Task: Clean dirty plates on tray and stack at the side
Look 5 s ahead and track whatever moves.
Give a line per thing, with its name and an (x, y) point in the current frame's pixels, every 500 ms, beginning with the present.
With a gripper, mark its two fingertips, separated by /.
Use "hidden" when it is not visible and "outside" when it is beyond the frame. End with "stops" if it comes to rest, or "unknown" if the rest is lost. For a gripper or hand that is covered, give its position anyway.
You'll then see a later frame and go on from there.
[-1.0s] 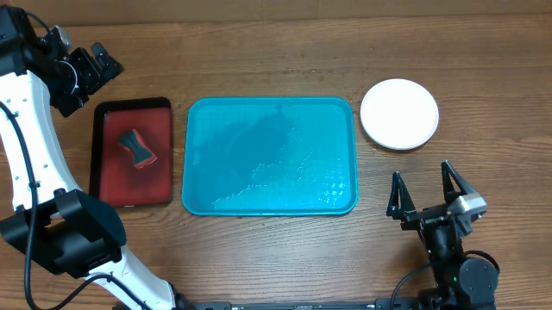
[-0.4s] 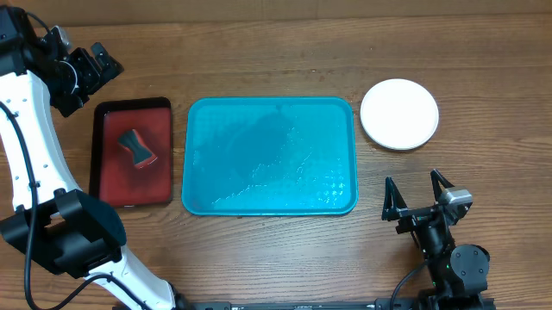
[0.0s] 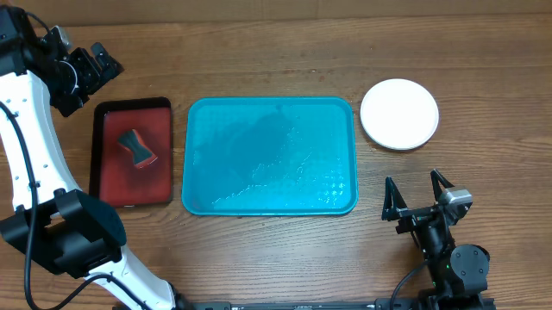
robot's left gripper: (89, 96)/(121, 68) (91, 106)/(124, 78) (101, 112)/(144, 93) (142, 175)/(189, 172) (145, 169)/(194, 174) (146, 176)/(196, 180) (136, 187)/(183, 181) stops

